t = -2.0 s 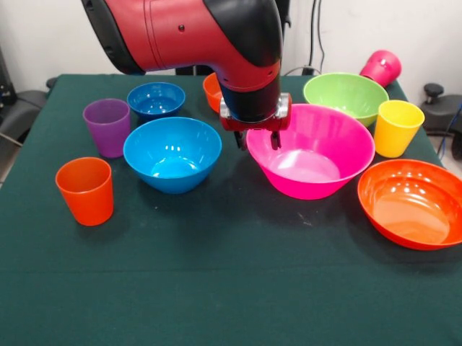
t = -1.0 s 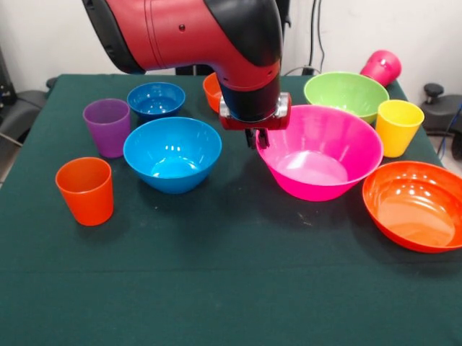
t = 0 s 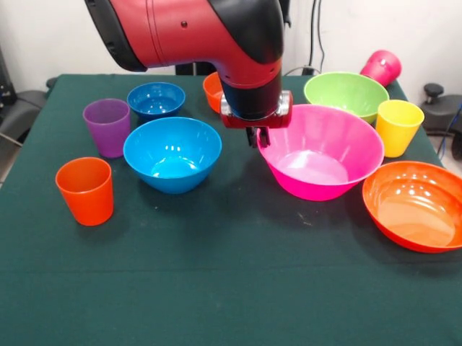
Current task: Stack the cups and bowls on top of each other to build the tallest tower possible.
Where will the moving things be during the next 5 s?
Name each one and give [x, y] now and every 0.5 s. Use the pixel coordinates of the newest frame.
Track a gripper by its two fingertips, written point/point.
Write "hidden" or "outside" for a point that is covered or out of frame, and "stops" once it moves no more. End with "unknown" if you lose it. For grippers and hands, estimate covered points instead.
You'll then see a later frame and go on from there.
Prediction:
large pink bowl: [320, 151] [323, 151] [327, 151] [329, 151] [327, 150] [320, 148] [314, 143] [311, 143] [305, 146] [296, 152] [292, 161]
gripper: [263, 148]/[263, 148] [264, 147]/[264, 147] [271, 144]/[271, 144] [273, 143]/[273, 143] [272, 141]/[272, 141] [267, 130]/[267, 130] [263, 120]/[263, 120] [262, 119]/[262, 119] [258, 120]/[258, 120] [252, 118]/[252, 118] [249, 123]/[249, 123]

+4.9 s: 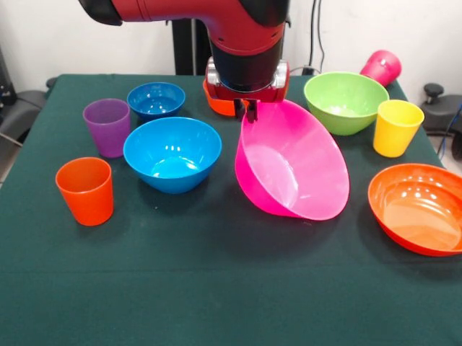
gripper: [249, 123]/[249, 123] [249, 123]/[249, 123] [250, 123]/[250, 123] [250, 123]/[250, 123] [250, 119]/[250, 119] [247, 113]/[247, 113] [246, 116]/[246, 116] [245, 121]/[245, 121] [246, 126]/[246, 126] [252, 128]/[252, 128] [252, 129]/[252, 129]

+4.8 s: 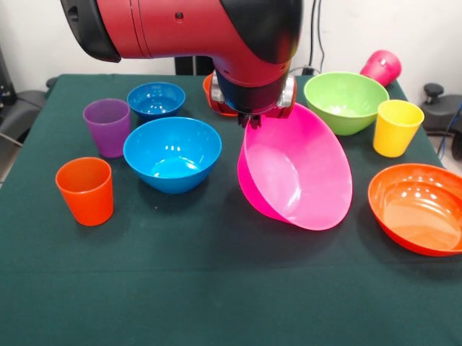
large pink bowl: [295, 167] [294, 167] [292, 162] [289, 167] [290, 174] [289, 176] [288, 179] stops
gripper: [252, 129]/[252, 129] [252, 128]/[252, 128] [252, 124]/[252, 124] [249, 127]/[249, 127] [247, 136]/[247, 136] [247, 137]/[247, 137] stops

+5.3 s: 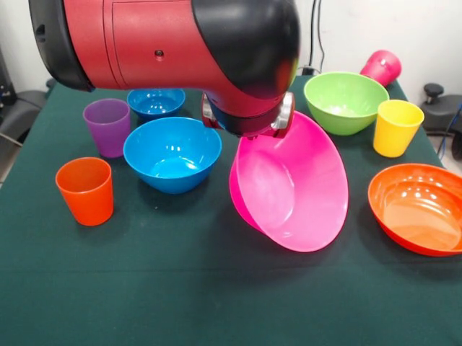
large pink bowl: [289, 180] [292, 174] [294, 178] [294, 172] [294, 162] [293, 155] [293, 156] [296, 166] [296, 176] [297, 184] [300, 188]
gripper: [248, 140]/[248, 140] [252, 135]/[252, 135] [254, 137]/[254, 137] [255, 129]/[255, 129] [252, 116]/[252, 116] [251, 108]/[251, 108] [251, 105]/[251, 105] [254, 117]/[254, 117] [253, 128]/[253, 128] [253, 134]/[253, 134] [257, 136]/[257, 136]

